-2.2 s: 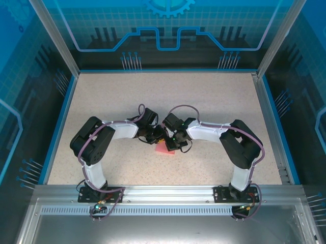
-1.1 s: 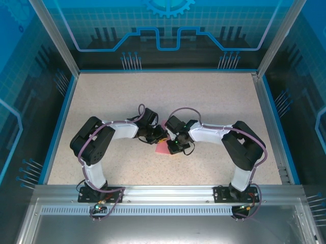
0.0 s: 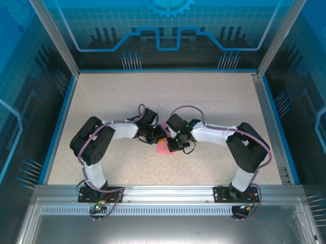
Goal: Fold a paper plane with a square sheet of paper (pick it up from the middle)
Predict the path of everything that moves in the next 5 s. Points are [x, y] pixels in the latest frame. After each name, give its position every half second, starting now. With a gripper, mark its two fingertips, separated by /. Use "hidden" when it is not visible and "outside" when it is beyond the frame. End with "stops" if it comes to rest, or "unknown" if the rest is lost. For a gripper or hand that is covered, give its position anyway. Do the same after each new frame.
robot's left gripper: [164, 140]/[166, 139] [164, 140]/[166, 139] [168, 143]/[170, 142] [167, 147]/[169, 146] [164, 141]/[166, 140] [158, 134]/[160, 133] [164, 135]/[166, 134] [166, 141]/[168, 140] [163, 138]/[164, 137] stops

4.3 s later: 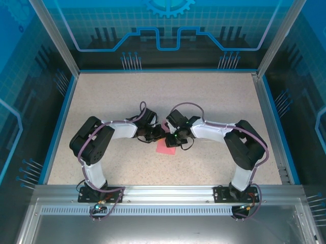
pink sheet of paper: [169, 137] [169, 137] [169, 137] [169, 137] [170, 137] [170, 137] [170, 136] [170, 135] [168, 135] [163, 131] [158, 127]
robot's left gripper: [163, 138]/[165, 137] [163, 138]/[165, 137] [163, 138]/[165, 138] [164, 138]/[166, 137] [161, 134]/[166, 131] [160, 141]/[165, 138] [162, 143]/[167, 140] [166, 140]/[169, 138] [166, 137]/[167, 137] [153, 116]/[154, 116] [152, 124]/[153, 124]
robot's right gripper: [168, 145]/[169, 145] [168, 146]/[168, 146] [173, 151]/[173, 151] [178, 155]/[179, 155] [176, 135]/[179, 135] [175, 138]/[178, 138] [177, 137]/[177, 137] [177, 137]/[178, 137] [181, 125]/[194, 127] [196, 125]/[213, 129] [204, 128]/[221, 134]

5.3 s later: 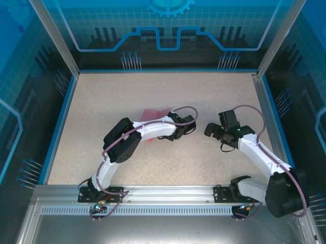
pink sheet of paper: [155, 124] [160, 127] [165, 130] [165, 130] [165, 130] [168, 133] [172, 137] stops
robot's left gripper: [159, 129]/[160, 130] [162, 133]/[170, 136] [153, 124]/[168, 122] [132, 133]/[147, 126] [128, 133]/[144, 126] [131, 136]/[146, 128] [158, 134]/[165, 131] [166, 136]/[171, 134] [164, 137]/[168, 136] stops
robot's right gripper: [209, 131]/[226, 139] [210, 132]/[226, 140] [196, 123]/[211, 128] [158, 127]/[166, 127] [152, 134]/[160, 134] [163, 145]/[170, 142] [178, 135]/[187, 136] [178, 140]/[187, 143] [177, 144]/[185, 147] [175, 149]/[181, 151] [177, 145]/[177, 145]

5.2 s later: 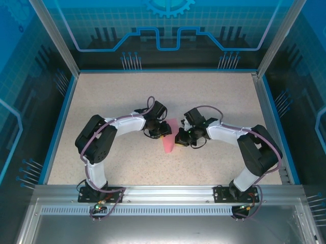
robot's left gripper: [164, 136]/[169, 134] [163, 133]/[166, 132] [163, 133]/[165, 132] [163, 133]/[165, 132] [163, 133]/[165, 132] [162, 133]/[165, 132] [162, 132]/[165, 131] [161, 130]/[162, 130] stops
robot's right gripper: [176, 143]/[176, 143] [173, 142]/[173, 142] [169, 138]/[169, 138] stops

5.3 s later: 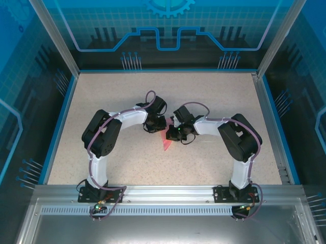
robot's left gripper: [161, 130]/[162, 130] [161, 130]/[162, 130] [160, 129]/[161, 128] [155, 126]/[156, 125] [162, 133]/[163, 133] [165, 134]/[165, 134] [164, 134]/[165, 134] [163, 135]/[163, 135] [163, 137]/[163, 137] stops

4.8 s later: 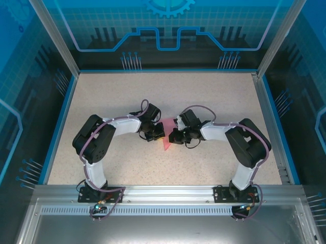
robot's right gripper: [169, 141]/[169, 141] [165, 146]/[166, 146] [166, 148]/[167, 148] [166, 150]/[166, 150] [167, 143]/[168, 143] [169, 140]/[169, 141] [173, 135]/[173, 135] [175, 132]/[176, 132] [175, 127]/[175, 127] [171, 138]/[171, 138] [169, 140]/[169, 140]

